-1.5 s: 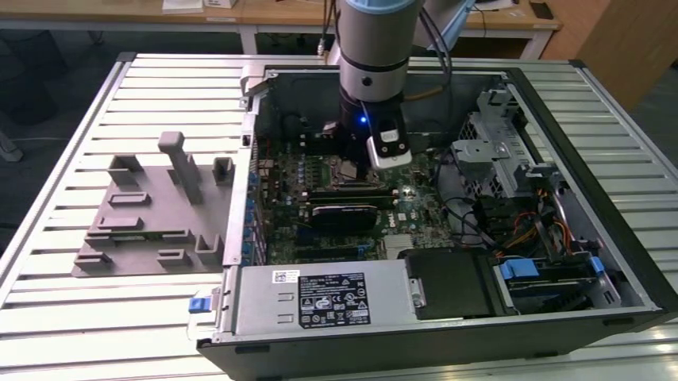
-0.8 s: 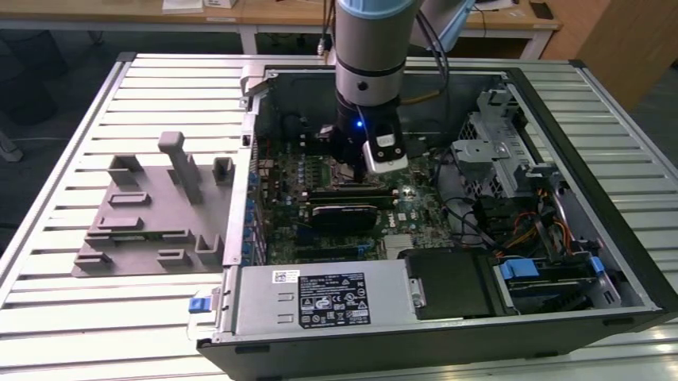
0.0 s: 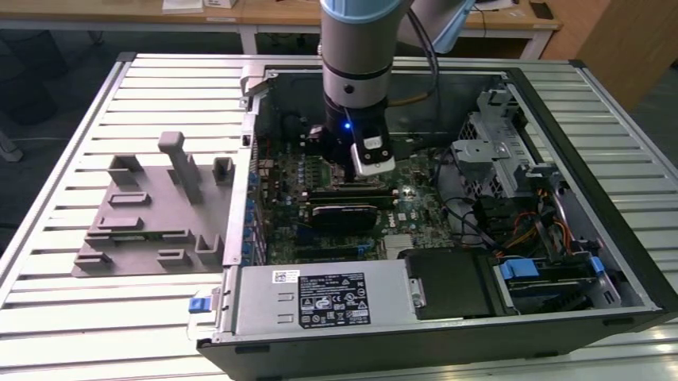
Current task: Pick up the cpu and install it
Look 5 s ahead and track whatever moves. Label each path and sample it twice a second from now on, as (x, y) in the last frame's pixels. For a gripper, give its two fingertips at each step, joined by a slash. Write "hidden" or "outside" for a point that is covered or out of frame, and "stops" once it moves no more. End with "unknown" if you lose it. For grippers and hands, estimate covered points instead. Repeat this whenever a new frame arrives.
gripper: (350, 182)/(349, 181) (346, 182)/(345, 182) (343, 182)/(342, 182) (342, 185)/(342, 185) (342, 187)/(341, 187) (341, 185)/(341, 185) (340, 184)/(339, 184) (338, 186)/(338, 185) (336, 186)/(335, 185) stops

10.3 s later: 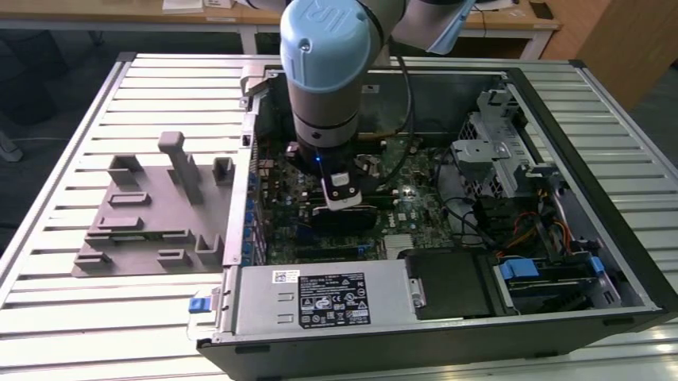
gripper: (327, 187)/(327, 187) (327, 188)/(327, 188) (328, 186)/(327, 186) (328, 181)/(327, 181) (328, 179)/(328, 179) (328, 179)/(328, 179) (329, 179)/(329, 179) (333, 179)/(333, 179) (338, 178)/(338, 178) (343, 178)/(342, 178) (347, 176)/(346, 176)

